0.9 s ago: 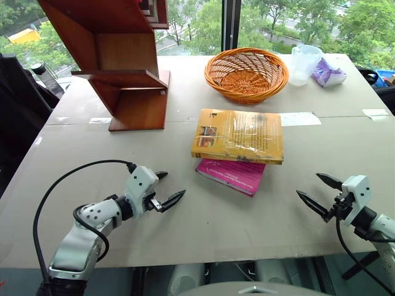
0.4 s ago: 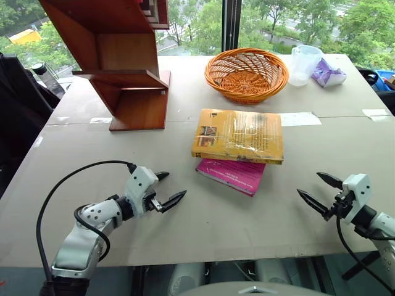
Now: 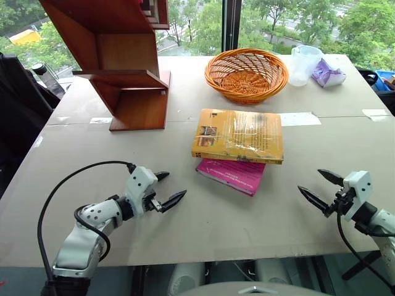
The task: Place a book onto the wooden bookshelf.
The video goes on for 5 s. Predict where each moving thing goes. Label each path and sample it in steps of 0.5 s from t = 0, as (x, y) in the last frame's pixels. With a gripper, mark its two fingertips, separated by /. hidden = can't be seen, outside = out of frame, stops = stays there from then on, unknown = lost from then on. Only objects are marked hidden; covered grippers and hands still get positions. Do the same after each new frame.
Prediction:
yellow book: (237, 136) (237, 136) (237, 136) (230, 136) (223, 137) (229, 137) (235, 138) (238, 125) (219, 69) (156, 38) (130, 53)
left gripper: (187, 190)/(170, 173) (179, 166)/(165, 142) (175, 170)/(161, 146) (176, 169)/(162, 147) (178, 168)/(163, 147) (200, 160)/(198, 143) (212, 148)/(215, 130) (219, 132)/(221, 120) (205, 79)/(206, 76) (148, 41)/(150, 55) (132, 55)/(133, 68)
right gripper: (297, 186)/(317, 170) (305, 135)/(319, 131) (275, 139)/(278, 135) (268, 147)/(271, 144) (260, 155)/(264, 153) (278, 192)/(289, 169) (282, 195)/(298, 169) (282, 190)/(300, 165) (286, 170)/(302, 145) (300, 131)/(311, 104) (300, 123)/(310, 98)

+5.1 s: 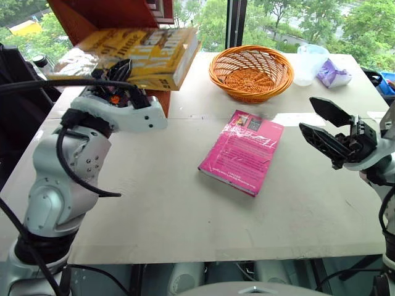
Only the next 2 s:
yellow book: (127, 59) (118, 57) (111, 59) (116, 60) (121, 60)
left gripper: (130, 60)/(131, 73) (107, 40)/(117, 67) (101, 37)/(107, 68) (83, 32)/(101, 86) (169, 88)/(137, 77)
right gripper: (299, 123)/(309, 98) (295, 126)/(307, 101) (296, 125)/(309, 99) (299, 131)/(309, 104) (296, 146)/(305, 117)

